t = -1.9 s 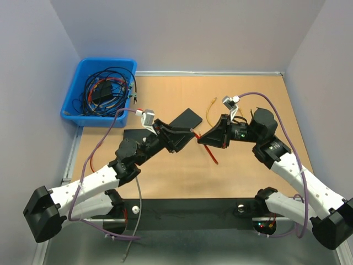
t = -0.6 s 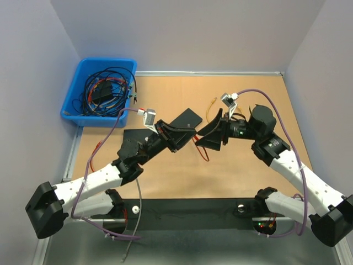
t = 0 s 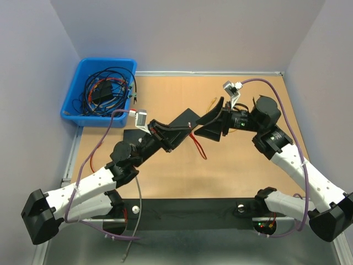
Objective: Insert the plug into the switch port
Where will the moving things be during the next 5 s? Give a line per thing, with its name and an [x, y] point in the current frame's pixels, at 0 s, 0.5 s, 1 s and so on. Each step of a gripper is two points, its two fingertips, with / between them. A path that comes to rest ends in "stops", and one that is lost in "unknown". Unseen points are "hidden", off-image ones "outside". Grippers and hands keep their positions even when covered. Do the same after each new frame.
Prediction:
red network cable: [199, 146] [199, 142] [201, 144] [202, 144] [203, 144] [203, 144] [216, 146] [231, 154] [232, 166] [227, 162] [225, 160]
robot's left gripper: [189, 127]/[190, 128] [187, 123]/[188, 124] [189, 122]/[190, 123] [191, 122]/[192, 123] [193, 121]/[193, 122] [193, 121]/[194, 122] [186, 121]/[191, 125] [167, 119]/[175, 118] [169, 119]/[177, 118] [173, 118]/[181, 118] [173, 119]/[180, 120]
robot's right gripper: [194, 131]/[195, 122] [195, 128]/[195, 121] [195, 130]/[194, 125] [195, 129]/[194, 126] [195, 129]/[194, 127] [194, 129]/[194, 128] [198, 125]/[198, 124] [207, 136]/[208, 136] [197, 149]/[198, 149] [191, 145]/[192, 145] [188, 141]/[189, 141]

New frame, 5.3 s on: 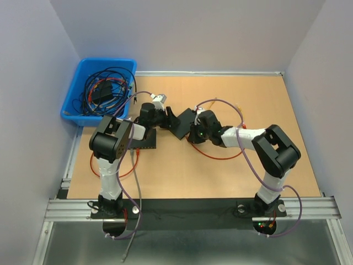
red network cable: [224, 158] [223, 158] [221, 158] [221, 159] [220, 158] [219, 157] [219, 158] [218, 158] [218, 157] [218, 155] [218, 151]

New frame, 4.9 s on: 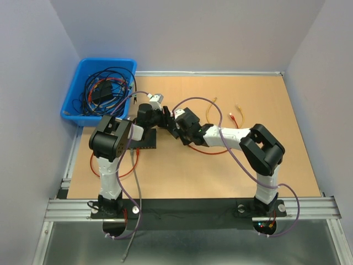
red network cable: [217, 153] [218, 147] [218, 142] [216, 138] [219, 136] [224, 136] [228, 135] stops
black network switch: [183, 123] [182, 122] [180, 120] [180, 119] [183, 122] [188, 127] stops
robot's left gripper: [172, 118]/[177, 119] [171, 118]/[177, 118] [168, 117]/[174, 117] [167, 116]/[172, 116] [172, 120]/[177, 120] [176, 123]/[181, 124] [179, 125]/[183, 126] [178, 126]/[183, 126] [178, 126]/[183, 126] [178, 126]/[183, 127] [176, 114]/[182, 115]
robot's right gripper: [183, 138]/[185, 137] [183, 135]/[184, 135] [182, 133]/[183, 132] [179, 131]/[180, 131] [171, 117]/[171, 117] [180, 111]/[182, 111] [207, 92]/[212, 92] [206, 103]/[210, 104] [207, 109]/[210, 110] [206, 110]/[206, 110] [206, 102]/[206, 102]

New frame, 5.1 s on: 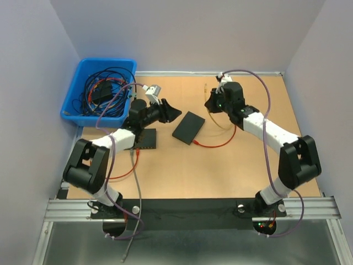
yellow network cable: [220, 120] [217, 132] [216, 142] [216, 143] [216, 143] [216, 143] [214, 144] stops
robot's left gripper: [176, 111]/[181, 112] [180, 116]/[185, 117] [186, 118]/[191, 119] [192, 111]/[197, 112] [196, 112]/[199, 112] [198, 111]/[199, 111] [199, 112]/[200, 112] [195, 123]/[195, 122] [194, 123]/[195, 122] [194, 121]/[194, 121] [194, 119]/[195, 119]
robot's right gripper: [205, 105]/[205, 105] [202, 130]/[202, 130] [201, 135]/[201, 135] [200, 136]/[200, 136] [200, 136]/[200, 136] [201, 136]/[201, 136] [197, 125]/[200, 122] [194, 120]/[196, 118] [192, 129]/[194, 128] [191, 129]/[193, 128] [190, 129]/[191, 128]

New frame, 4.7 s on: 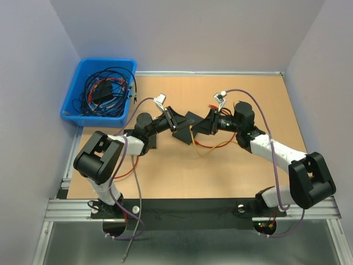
yellow network cable: [212, 146] [212, 145] [212, 145] [219, 141] [227, 136] [231, 141] [233, 146] [232, 146] [231, 146] stops
robot's left gripper: [194, 121]/[194, 120] [195, 119]/[195, 118] [196, 117]/[196, 117] [187, 120]/[188, 116] [184, 120]/[187, 117] [177, 109]/[183, 108] [175, 110]/[183, 109] [177, 120]/[185, 119] [182, 121]/[190, 121] stops
robot's right gripper: [191, 129]/[192, 128] [190, 128]/[191, 128] [191, 127]/[191, 127] [199, 127]/[199, 127] [209, 108]/[210, 107] [212, 129]/[213, 129] [204, 139]/[205, 139] [200, 138]/[202, 138] [199, 139]/[200, 138] [197, 140]/[198, 140] [196, 140]/[197, 139]

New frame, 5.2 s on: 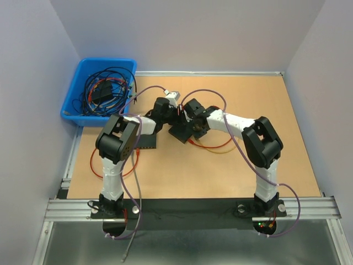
red network cable: [227, 137] [226, 136] [227, 141] [224, 145] [225, 145] [226, 145] stops
yellow network cable: [229, 146] [229, 145] [225, 137] [225, 142] [226, 141] [227, 140] [227, 139] stops

